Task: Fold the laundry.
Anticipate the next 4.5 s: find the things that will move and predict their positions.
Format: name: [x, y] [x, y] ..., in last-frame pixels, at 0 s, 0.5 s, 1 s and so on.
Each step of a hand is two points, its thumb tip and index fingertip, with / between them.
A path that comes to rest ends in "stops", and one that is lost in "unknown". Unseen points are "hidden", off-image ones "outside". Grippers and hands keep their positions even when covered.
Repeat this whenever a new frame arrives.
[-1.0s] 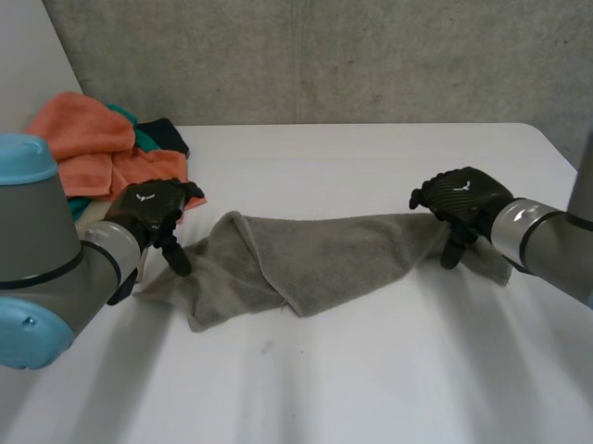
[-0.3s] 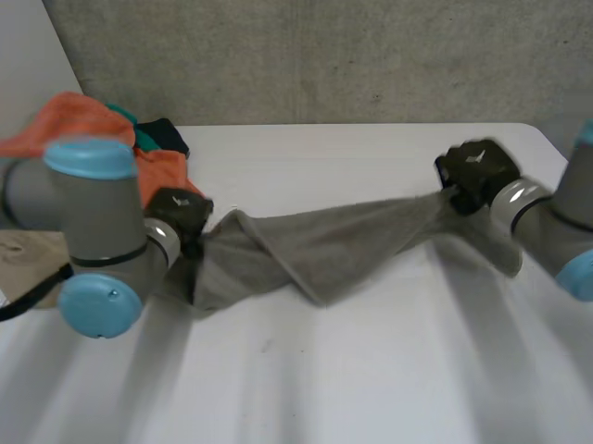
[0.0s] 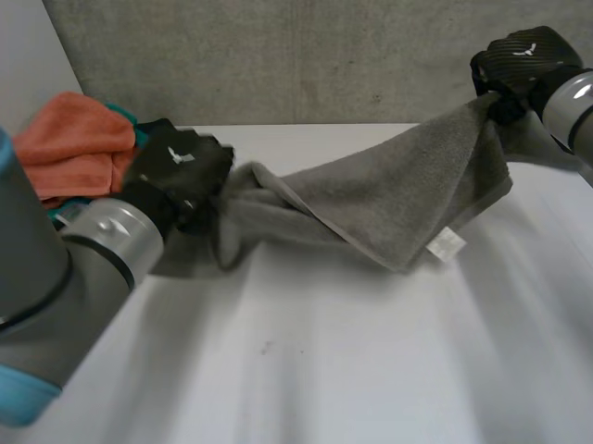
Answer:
gray towel: [361, 194] [334, 276] [334, 276] [335, 272] [336, 245] [334, 163] [334, 101] [335, 150] [335, 199] [335, 206]
left robot hand: [204, 227]/[221, 194] [235, 310]/[271, 226] [189, 274]/[215, 186] [208, 287]/[231, 206] [225, 258]/[242, 204] [203, 155]/[209, 135] [185, 117]/[193, 101] [185, 160]/[194, 141] [185, 202]/[194, 182] [176, 201]/[184, 186]
right robot hand: [496, 116]/[482, 94] [438, 165]/[423, 93] [421, 307]/[391, 253] [419, 228]/[404, 202] [434, 124]/[421, 100] [467, 80]/[453, 57] [478, 88]/[466, 57] [467, 182]/[453, 131] [456, 275]/[440, 205] [456, 273]/[460, 238]

